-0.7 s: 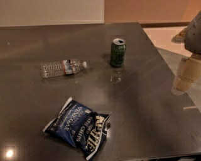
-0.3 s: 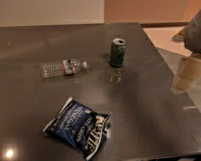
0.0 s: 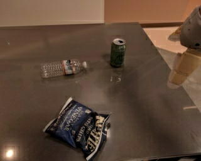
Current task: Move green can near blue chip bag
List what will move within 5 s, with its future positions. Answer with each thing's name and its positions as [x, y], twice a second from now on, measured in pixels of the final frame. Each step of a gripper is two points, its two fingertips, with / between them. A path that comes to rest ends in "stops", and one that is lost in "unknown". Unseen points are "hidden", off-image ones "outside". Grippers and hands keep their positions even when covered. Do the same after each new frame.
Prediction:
green soda can: [118, 53] [118, 53] [118, 53] [118, 53] [118, 53] [118, 53] [118, 53] [118, 53] [117, 54] [116, 56] [113, 65]
robot gripper: [172, 86]/[170, 38] [157, 76]/[158, 36] [145, 70]/[149, 36] [136, 66]/[141, 36] [126, 62]/[132, 36] [120, 59]/[128, 34] [117, 57]/[124, 34] [115, 55]/[119, 39] [115, 53]/[117, 44] [115, 56]/[115, 47] [113, 65]/[112, 53]

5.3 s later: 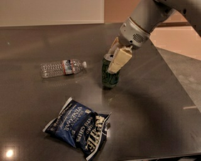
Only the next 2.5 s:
green soda can: [111, 71] [108, 81] [106, 88] [106, 91] stops
robot gripper: [111, 72]/[110, 59] [109, 83]/[105, 69] [107, 91]/[103, 75] [107, 94]/[103, 78] [112, 99]/[103, 71] [116, 105]/[102, 63]

